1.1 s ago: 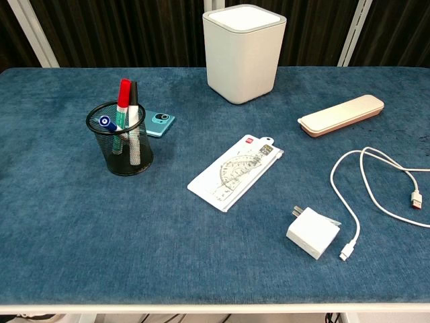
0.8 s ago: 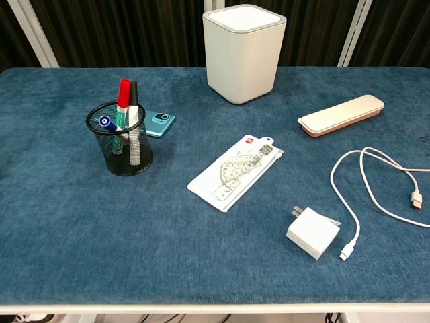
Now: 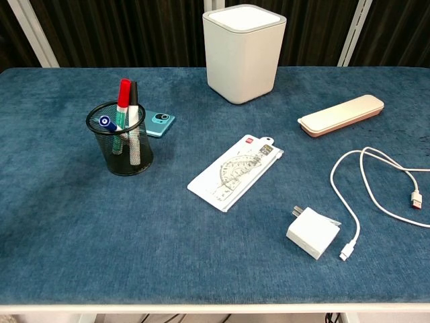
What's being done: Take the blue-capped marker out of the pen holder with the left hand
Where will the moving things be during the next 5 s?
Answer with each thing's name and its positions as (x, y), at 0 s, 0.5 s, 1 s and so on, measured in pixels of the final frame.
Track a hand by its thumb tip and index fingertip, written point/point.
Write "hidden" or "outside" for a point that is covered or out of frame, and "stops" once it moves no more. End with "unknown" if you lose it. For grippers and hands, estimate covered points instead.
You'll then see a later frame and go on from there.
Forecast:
blue-capped marker: (117, 131) (117, 131) (117, 131) (117, 131) (117, 130) (118, 129) (109, 97) (56, 38) (34, 66) (57, 117) (77, 139)
left robot hand: outside (58, 145)/(96, 94) (99, 137)/(128, 98) (104, 136)/(114, 112) (106, 133)/(110, 115) (109, 130)/(112, 115) (94, 95)/(95, 76) (48, 30)/(40, 3) outside (32, 97)/(38, 81) outside

